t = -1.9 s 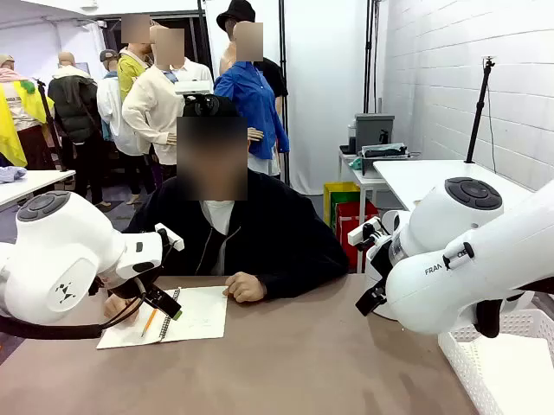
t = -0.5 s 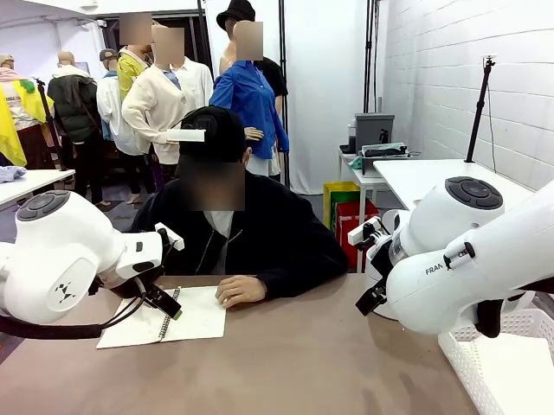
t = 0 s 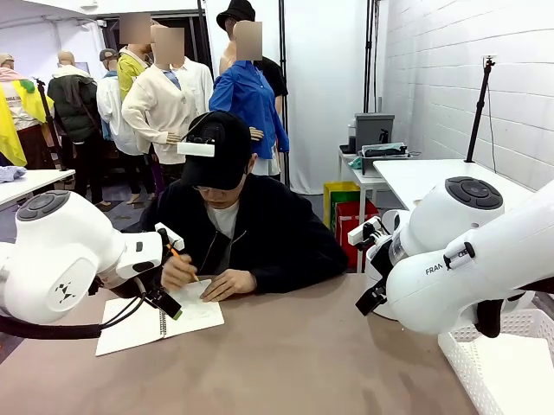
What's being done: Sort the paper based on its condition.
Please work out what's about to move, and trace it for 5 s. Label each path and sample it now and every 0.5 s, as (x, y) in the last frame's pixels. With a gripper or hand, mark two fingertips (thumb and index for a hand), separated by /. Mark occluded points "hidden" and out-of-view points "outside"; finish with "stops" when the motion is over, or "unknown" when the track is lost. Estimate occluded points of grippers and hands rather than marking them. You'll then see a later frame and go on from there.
orange pencil: (183, 262) (186, 278) (181, 279) (175, 280) (170, 280) (168, 280) (166, 282) (162, 282) (159, 282) (151, 289) (152, 298)
hand on the left: (196, 271)/(192, 278) (200, 288)/(199, 295) (194, 289)/(192, 296) (188, 291)/(185, 298) (182, 293)/(178, 300) (178, 295)/(174, 302) (175, 296)/(172, 303) (172, 295)/(168, 302) (169, 295)/(164, 302) (156, 302)/(148, 313) (151, 311)/(140, 326)
robot's left gripper: (182, 318)/(157, 300) (182, 318)/(157, 300) (196, 312)/(171, 294) (182, 271)/(161, 254) (148, 204)/(133, 188) (125, 191)/(115, 178) (129, 190)/(122, 177) (144, 191)/(138, 178) stops
robot's right gripper: (392, 293)/(363, 313) (392, 293)/(363, 313) (379, 296)/(350, 317) (348, 254)/(315, 273) (351, 193)/(317, 206) (378, 159)/(348, 168) (390, 175)/(364, 185) (395, 180)/(371, 193) stops

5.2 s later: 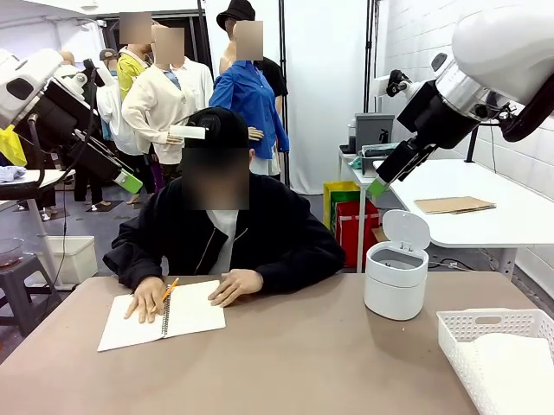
spiral notebook: (164, 314) (177, 310) stops
orange pencil: (164, 297) (159, 296) (157, 312) stops
white sheet of notebook paper: (196, 308) (208, 309) (208, 309) (208, 307) (207, 301) (206, 292) (203, 292) (213, 290) (214, 289) (222, 284) (220, 280)
hand on the left: (161, 310)/(151, 322) (155, 317)/(143, 328) (160, 310)/(150, 326) (175, 305)/(163, 328) stops
hand on the right: (222, 277)/(209, 298) (211, 305)/(210, 322) (198, 314)/(196, 333) (203, 302)/(197, 320) (211, 292)/(203, 305) (215, 295)/(214, 308) (222, 287)/(215, 300) (222, 284)/(217, 297) (231, 280)/(225, 290) (245, 282)/(238, 292) (237, 282)/(229, 290)
robot's left gripper: (143, 192)/(136, 178) (145, 190)/(126, 181) (131, 193)/(111, 180) (125, 194)/(108, 179) stops

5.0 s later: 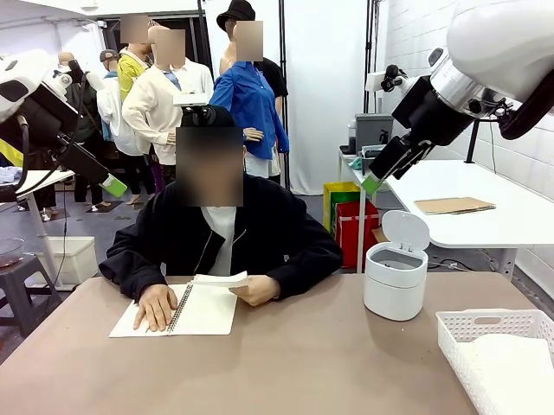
white sheet of notebook paper: (220, 280) (216, 284) (216, 283) (216, 283) (216, 283) (206, 278) (217, 271) (268, 265) (297, 264) stops
hand on the left: (175, 307)/(164, 329) (176, 307)/(164, 329) (175, 303)/(164, 329) (175, 303)/(164, 329) (172, 299)/(161, 326) (192, 279)/(187, 287) (175, 275)/(180, 283) (156, 289)/(157, 297) (144, 314)/(136, 317) (147, 314)/(140, 317) (148, 314)/(141, 317)
hand on the right: (237, 282)/(229, 290) (224, 286)/(227, 293) (224, 285)/(225, 290) (224, 285)/(225, 290) (224, 284)/(225, 290) (223, 273)/(225, 287) (236, 263)/(236, 280) (275, 262)/(271, 275) (290, 258)/(286, 277) stops

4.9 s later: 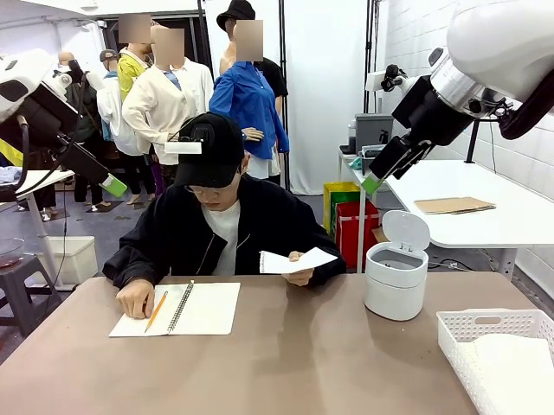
robot's right gripper: (394, 177)/(367, 189) (392, 186)/(364, 195) (381, 232)/(347, 217) (358, 240)/(329, 209) (342, 258)/(315, 226) (328, 281)/(304, 245) (321, 284)/(299, 247) (321, 283)/(299, 246) (314, 279)/(300, 256) (306, 270)/(305, 268) (306, 269)/(305, 268)

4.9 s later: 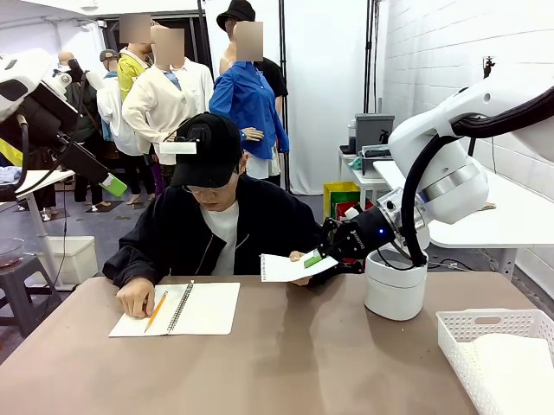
spiral notebook: (177, 310) (177, 310) (177, 310) (169, 306) stops
orange pencil: (157, 312) (157, 312) (157, 312) (150, 276) (170, 274) (188, 281) (191, 281) (191, 280) (189, 279) (190, 278) (183, 279)
white sheet of notebook paper: (298, 266) (303, 263) (325, 243) (397, 213) (474, 220) (525, 274) (525, 312) (515, 329) (506, 340) (500, 345) (499, 348)
hand on the left: (148, 314)/(141, 317) (148, 314)/(141, 317) (161, 304)/(143, 317) (162, 270)/(156, 286) (181, 273)/(183, 287) (198, 286)/(201, 295) (202, 288)/(203, 297) (201, 288)/(202, 296) (198, 286)/(198, 295) (199, 285)/(198, 294) (191, 286)/(188, 296)
hand on the right: (291, 257)/(290, 280) (292, 252)/(288, 278) (275, 263)/(262, 273) (238, 278)/(229, 294) (220, 280)/(210, 298) (218, 278)/(206, 296) stops
robot's right gripper: (306, 269)/(305, 269) (307, 259)/(306, 259) (325, 229)/(325, 229) (399, 197)/(399, 197) (481, 210)/(480, 210) (528, 269)/(527, 269) (525, 314)/(524, 314) (510, 320)/(509, 320) (491, 324)/(491, 324) (486, 325)/(485, 325) (486, 324)/(485, 323)

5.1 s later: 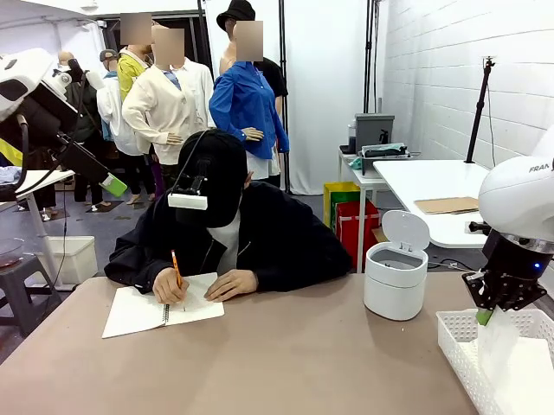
orange pencil: (178, 279) (186, 273) (190, 277) (190, 277) (189, 276) (186, 276) (182, 275) (178, 274) (191, 273) (175, 275) (162, 276)
white sheet of notebook paper: (498, 349) (509, 358) (524, 371) stops
hand on the left: (185, 286)/(182, 297) (196, 277)/(197, 285) (202, 283)/(202, 290) (201, 283)/(201, 290) (200, 283)/(199, 291) (197, 283)/(195, 291) (193, 282)/(190, 291) (189, 282)/(185, 291) (202, 280)/(202, 288) (185, 283)/(182, 293) (170, 282)/(168, 293)
robot's right gripper: (488, 324)/(483, 323) (527, 330)/(494, 328) outside/(534, 340) outside/(541, 296) outside/(533, 287) outside/(536, 289) outside/(528, 287) (452, 239)/(432, 268) (377, 178)/(363, 199) (356, 155)/(339, 169) (359, 152)/(341, 165)

